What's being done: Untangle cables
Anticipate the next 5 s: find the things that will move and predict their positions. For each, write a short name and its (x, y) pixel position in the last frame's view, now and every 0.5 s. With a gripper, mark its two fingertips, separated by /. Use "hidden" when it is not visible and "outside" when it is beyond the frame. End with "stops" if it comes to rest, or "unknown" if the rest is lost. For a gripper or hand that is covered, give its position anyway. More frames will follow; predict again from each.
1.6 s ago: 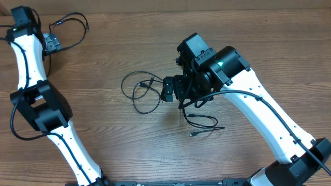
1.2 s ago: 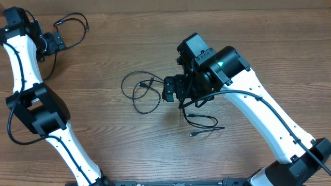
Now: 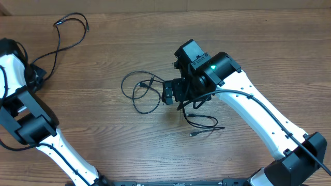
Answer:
black cable with silver plugs: (62, 40) (61, 39) (60, 38) (59, 37) (59, 37) (58, 37) (55, 36) (53, 34) (53, 35) stops
robot's left gripper: (40, 88)/(40, 88) (45, 83)/(45, 83) (41, 69)/(41, 69) (25, 47)/(25, 47) (32, 49)/(42, 38) (52, 67)/(64, 48) (47, 59)/(57, 43) (31, 42)/(48, 30) (39, 69)/(53, 60) (30, 68)/(30, 68) (38, 62)/(38, 61)
robot's right gripper: (165, 100)/(191, 97) (164, 100)/(190, 97) (167, 104)/(193, 103) (168, 105)/(195, 106) (165, 101)/(191, 102) (165, 101)/(191, 101) (165, 102)/(191, 101) (165, 102)/(191, 101) (165, 101)/(192, 101) (166, 102)/(192, 101) (169, 106)/(196, 105)

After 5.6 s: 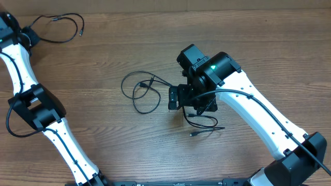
black USB cable: (168, 102) (168, 102) (168, 102) (168, 102) (168, 102) (169, 101) (170, 100) (166, 98) (156, 94) (145, 89) (143, 88)
robot's left gripper: (30, 39)/(32, 37) (60, 44)/(67, 27) (120, 47)/(131, 33) (96, 40)/(120, 30) (124, 55)/(150, 53) (130, 77)/(147, 77) (147, 88)/(148, 88) (159, 61)/(159, 61) (144, 47)/(144, 47) (125, 68)/(131, 67) (114, 61)/(133, 62)
robot's right gripper: (171, 108)/(198, 109) (187, 86)/(212, 95) (246, 66)/(264, 87) (253, 66)/(270, 87) stops

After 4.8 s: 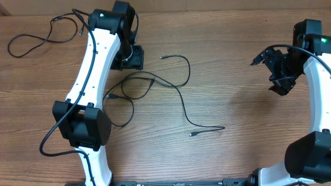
black USB cable: (143, 88) (143, 88) (143, 88) (143, 88) (143, 88) (142, 88) (141, 87) (134, 73) (125, 51) (116, 28) (119, 27)
robot's left gripper: (123, 69)/(139, 69) (105, 60)/(129, 64) (93, 70)/(116, 76) (98, 68)/(116, 73) (107, 71)/(122, 80) (108, 75)/(118, 83) (109, 75)/(118, 82) (113, 76)/(113, 76) (106, 47)/(106, 47) (100, 6)/(100, 6) outside

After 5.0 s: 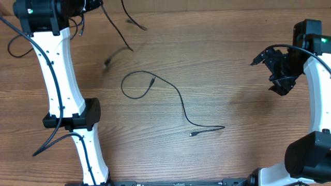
black USB cable: (119, 27) (87, 51) (63, 61) (71, 59) (99, 48) (96, 55) (73, 68) (45, 76) (14, 87) (10, 83) (6, 78)
robot's left gripper: outside (44, 24)/(44, 24) (47, 43)/(47, 43) (57, 36)/(58, 35) (84, 23)/(85, 22) (70, 32)/(70, 32) (53, 62)/(53, 61) outside outside outside (17, 62)/(17, 62)

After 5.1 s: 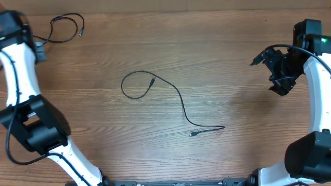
black USB cable: (5, 78) (32, 90) (37, 89) (37, 89) (37, 89) (37, 89) (38, 88) (32, 89) (26, 90) (22, 91) (22, 91)
robot's left gripper: (32, 59)/(32, 59) (67, 74)/(71, 74) (67, 76)/(86, 76) (48, 49)/(76, 44) (18, 104)/(37, 82) (20, 133)/(32, 111) (36, 125)/(36, 124) (6, 100)/(6, 100) outside/(7, 84) (9, 104)/(18, 97) (14, 94)/(27, 81)

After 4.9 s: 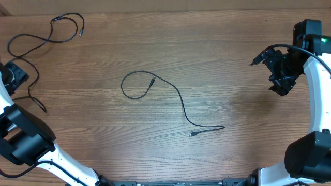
black USB cable: (22, 91) (22, 91) (27, 95) (28, 97) (27, 101) (26, 102) (26, 102) (26, 102) (27, 104) (26, 105) (22, 104)
robot's left gripper: (15, 92)/(25, 81) (27, 97)/(36, 87) (37, 98)/(37, 98) (34, 96)/(35, 92) (26, 110)/(40, 89) (8, 135)/(14, 110) (22, 110)/(27, 86) (31, 116)/(35, 93) (32, 112)/(36, 92) (36, 102)/(37, 102) (16, 92)/(24, 74)

